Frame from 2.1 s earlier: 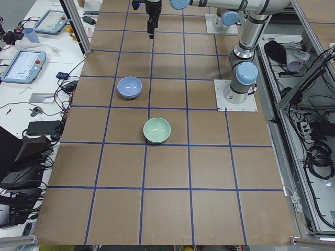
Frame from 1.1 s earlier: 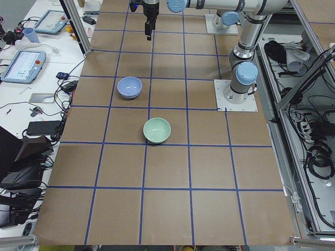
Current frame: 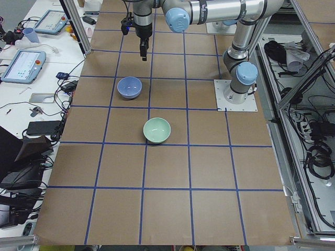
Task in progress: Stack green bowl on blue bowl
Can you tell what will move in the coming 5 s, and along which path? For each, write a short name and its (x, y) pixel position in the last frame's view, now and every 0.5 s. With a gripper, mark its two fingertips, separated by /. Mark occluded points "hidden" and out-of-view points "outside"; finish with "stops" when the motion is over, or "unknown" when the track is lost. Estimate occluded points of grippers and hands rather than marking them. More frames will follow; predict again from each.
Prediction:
robot's left gripper: (145, 60)/(147, 49) (146, 90)/(147, 76) (152, 119)/(153, 104) (153, 137)/(155, 121) (154, 143)/(156, 127) (155, 146)/(157, 130) (156, 148)/(158, 133) (158, 148)/(160, 134) (159, 150)/(160, 135) stops

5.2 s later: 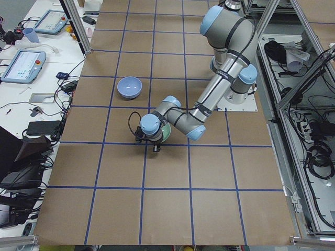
green bowl: (157, 130) (158, 130) (159, 130) (160, 128) (157, 118) (152, 103) (144, 84) (135, 65) (131, 65) (130, 72) (129, 78)
robot's left gripper: (159, 148)/(160, 139) (159, 144)/(160, 142) (159, 144)/(159, 142) (159, 143)/(159, 141) (159, 135)/(159, 133) (149, 111)/(149, 110) (140, 80)/(140, 79) (134, 74)/(134, 73) (127, 79)/(127, 78) (128, 88)/(128, 87) (128, 95)/(128, 93)

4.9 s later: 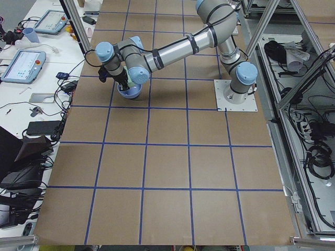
green bowl: (129, 77) (128, 82) (129, 85) stops
robot's left gripper: (128, 94)/(128, 93) (127, 95)/(127, 94) (129, 94)/(129, 93) (130, 94)/(130, 93) (129, 96)/(130, 89) (130, 92)/(131, 79) (132, 74)/(133, 61) (135, 57)/(137, 45) (138, 47)/(140, 36) (141, 45)/(142, 34) (141, 45)/(143, 34)

